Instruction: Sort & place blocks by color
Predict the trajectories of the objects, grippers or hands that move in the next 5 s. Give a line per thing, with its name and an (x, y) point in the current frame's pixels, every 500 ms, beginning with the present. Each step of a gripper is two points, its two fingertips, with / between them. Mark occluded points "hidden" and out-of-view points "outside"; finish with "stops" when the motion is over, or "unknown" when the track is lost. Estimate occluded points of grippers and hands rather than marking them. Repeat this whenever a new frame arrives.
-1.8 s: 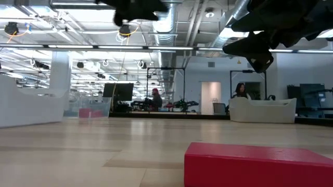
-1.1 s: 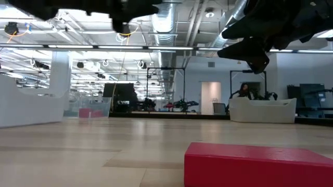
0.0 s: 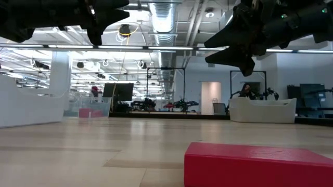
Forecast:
robot's right gripper: (206, 45)/(207, 60) (205, 44)/(207, 60) (218, 11)/(215, 39) (294, 55)/(296, 70) outside outside outside outside outside outside outside

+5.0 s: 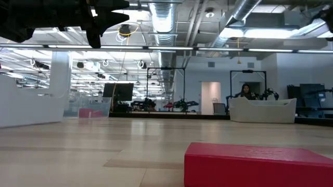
orange-red block: hidden hidden hidden hidden hidden hidden hidden (325, 81) (223, 44) (174, 20) (163, 7)
robot's left gripper: (129, 16)/(129, 5) (129, 16)/(129, 5) (129, 16)/(129, 5) (129, 16)/(129, 5) (129, 16)/(129, 5) (129, 17)/(130, 6) (129, 16)/(129, 5) (130, 15)/(129, 3) (132, 9)/outside (146, 11)/outside (153, 2)/outside
robot's right gripper: outside outside outside outside outside outside outside outside (209, 45)/(215, 55) (166, 25)/(171, 34) (159, 1)/(164, 11)

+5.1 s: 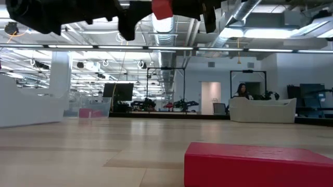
robot's left gripper: (160, 3)/outside outside outside (84, 70)/(86, 67) (34, 98)/(37, 98) (13, 109)/(17, 112) (31, 95)/(33, 96) (100, 58)/(105, 53) outside (183, 13)/outside outside
robot's right gripper: outside/(163, 9) outside/(165, 2) outside/(168, 14) (201, 10)/(207, 34) (236, 32)/(238, 48) (246, 33)/(244, 48) (238, 36)/(240, 49) (238, 39)/(240, 51) (240, 57)/(244, 66) (221, 74)/(230, 80) (211, 59)/(222, 73)

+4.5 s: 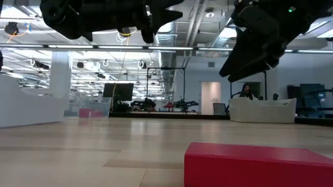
robot's left gripper: (183, 13)/outside outside outside outside outside (195, 8)/outside (178, 11)/outside outside stops
robot's right gripper: (221, 74)/(230, 80) (211, 59)/(222, 73) (219, 28)/(228, 55) (215, 35)/(225, 56) (213, 35)/(221, 59) (231, 28)/(234, 59) (321, 69)/(314, 97) outside outside outside outside

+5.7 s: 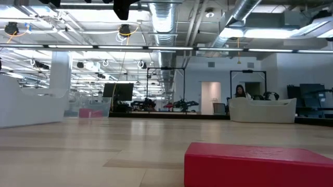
yellow block: hidden hidden hidden hidden (298, 74) (280, 79) (258, 85) hidden hidden hidden hidden
robot's right gripper: outside outside outside outside outside/(332, 100) (217, 58)/(219, 60) (248, 82)/(252, 84) (251, 97)/(264, 100) (247, 79)/(258, 85) (242, 55)/(249, 67) (243, 28)/(247, 46)

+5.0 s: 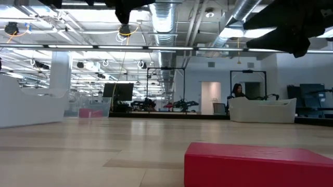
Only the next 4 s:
long red block: (264, 168) (264, 168) (264, 168) (266, 167) (269, 165) (270, 165) (234, 150) (187, 100) (157, 57)
robot's left gripper: outside (189, 12)/outside (219, 87)/(192, 79) (256, 131)/(222, 143) (224, 145)/(205, 167) (231, 156)/(201, 182) (241, 162)/(234, 171) (186, 87)/(181, 89) (156, 56)/(153, 54)
robot's right gripper: (243, 28)/(247, 46) outside/(252, 15) outside/(257, 4) outside/(258, 4) outside/(258, 4) outside/(258, 4) stops

